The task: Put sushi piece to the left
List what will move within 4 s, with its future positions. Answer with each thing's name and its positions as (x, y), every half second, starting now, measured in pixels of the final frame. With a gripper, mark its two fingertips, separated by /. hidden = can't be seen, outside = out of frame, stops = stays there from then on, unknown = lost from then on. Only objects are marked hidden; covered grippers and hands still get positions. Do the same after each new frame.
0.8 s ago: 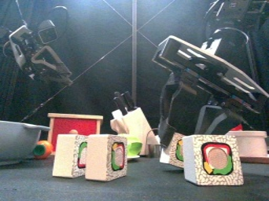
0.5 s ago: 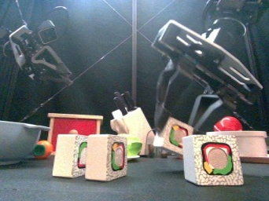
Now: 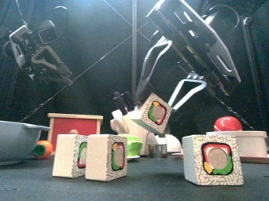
wooden sushi piece: (151, 114) (185, 115) (171, 105) (151, 111) (145, 134) (140, 149) (140, 153) (140, 156) (140, 158)
right gripper: (137, 106)/(166, 116) (170, 111)/(197, 115) (158, 101)/(183, 105) (140, 108)/(162, 112) (135, 133)/(155, 133) (129, 150)/(150, 146) (129, 153)/(150, 149) (129, 157)/(150, 152) (129, 159)/(150, 153)

